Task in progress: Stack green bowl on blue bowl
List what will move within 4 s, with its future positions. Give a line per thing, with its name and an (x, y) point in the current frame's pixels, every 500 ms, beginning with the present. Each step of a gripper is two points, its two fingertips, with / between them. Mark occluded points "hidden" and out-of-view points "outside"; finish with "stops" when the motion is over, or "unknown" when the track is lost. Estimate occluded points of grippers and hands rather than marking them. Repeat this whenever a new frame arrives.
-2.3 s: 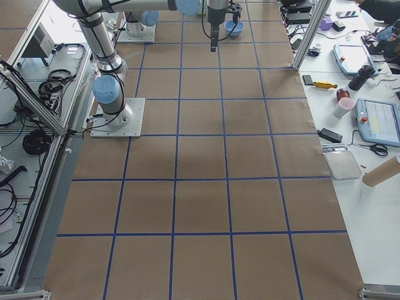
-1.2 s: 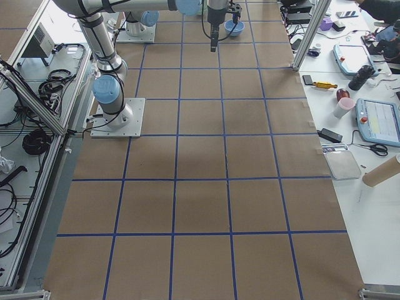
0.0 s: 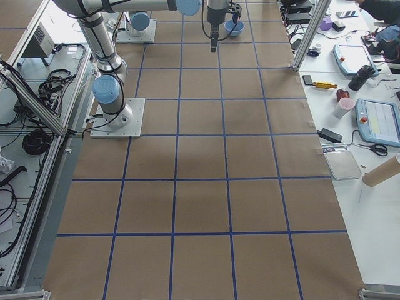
green bowl: hidden (234, 6) (235, 13) (235, 21) (235, 23) stops
right gripper: outside (234, 2)/(234, 1) (234, 10)/(234, 8) (234, 18)/(234, 16) (234, 15)/(234, 12) (234, 11)/(234, 7) (234, 8)/(234, 3) outside outside

